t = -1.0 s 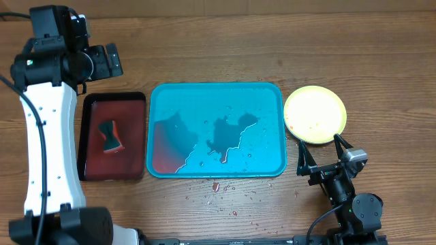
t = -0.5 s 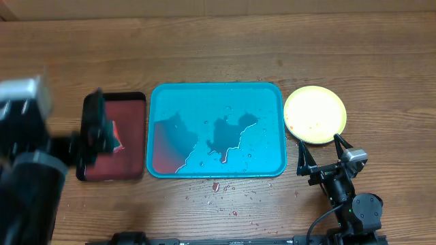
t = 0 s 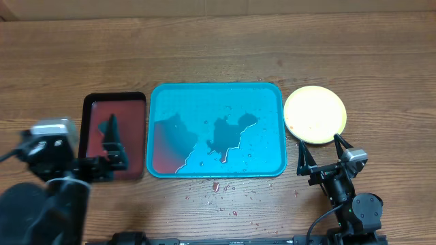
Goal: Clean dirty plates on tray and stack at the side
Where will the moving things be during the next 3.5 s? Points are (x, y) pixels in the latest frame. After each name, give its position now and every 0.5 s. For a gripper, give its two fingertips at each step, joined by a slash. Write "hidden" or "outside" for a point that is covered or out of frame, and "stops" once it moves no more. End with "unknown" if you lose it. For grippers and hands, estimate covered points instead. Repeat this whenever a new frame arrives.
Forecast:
robot's left gripper: (57, 120)/(112, 115) (89, 139)/(133, 135) (105, 142)/(144, 138) (112, 145)/(149, 143) stops

